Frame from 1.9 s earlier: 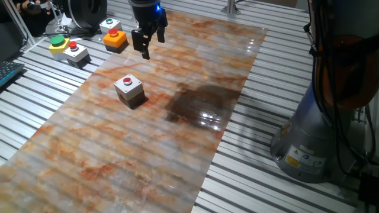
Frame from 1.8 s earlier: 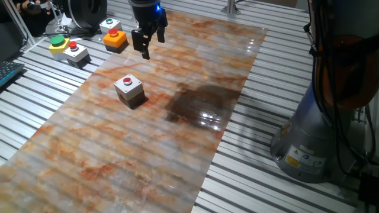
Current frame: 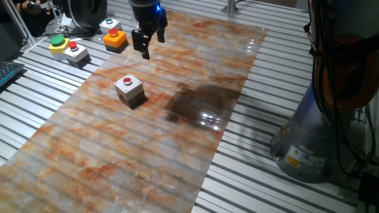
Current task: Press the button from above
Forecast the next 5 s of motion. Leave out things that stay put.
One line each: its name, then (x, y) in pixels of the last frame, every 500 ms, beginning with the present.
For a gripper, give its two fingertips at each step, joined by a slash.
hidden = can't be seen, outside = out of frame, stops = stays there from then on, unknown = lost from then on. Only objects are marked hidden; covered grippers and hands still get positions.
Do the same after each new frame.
gripper: (147, 57)/(161, 42) (147, 57)/(161, 42) (148, 56)/(160, 47) (152, 55)/(157, 51) (154, 53)/(154, 53) (155, 53)/(155, 53) (154, 53)/(154, 53) (151, 53)/(151, 53) (147, 53)/(147, 53) (141, 52)/(141, 52) (134, 51)/(134, 51)

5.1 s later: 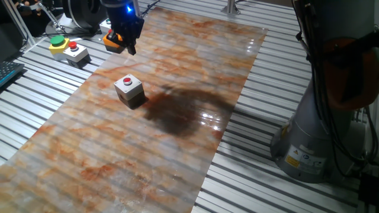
gripper: (133, 52)/(133, 52) (131, 55)/(131, 55) (131, 55)/(131, 55) (128, 52)/(128, 52) (123, 51)/(123, 51) (123, 52)/(123, 52) (119, 53)/(119, 53) stops

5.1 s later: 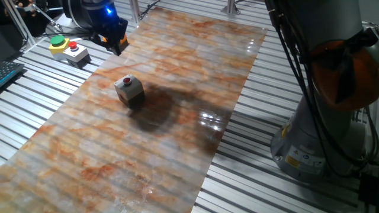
gripper: (117, 53)/(117, 53) (117, 55)/(118, 54) (112, 57)/(122, 51) (111, 58)/(123, 51) (112, 64)/(124, 57) (112, 69)/(125, 62) (112, 73)/(124, 66) (111, 75)/(124, 69) stops

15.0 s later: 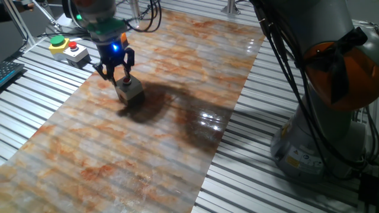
gripper: (115, 86)/(127, 79) (114, 81)/(126, 75) (116, 81)/(124, 76) (116, 77)/(123, 73) (118, 75)/(121, 74) (120, 71)/(120, 71) (122, 67)/(122, 67) (125, 65)/(125, 65) (127, 64)/(127, 64) stops

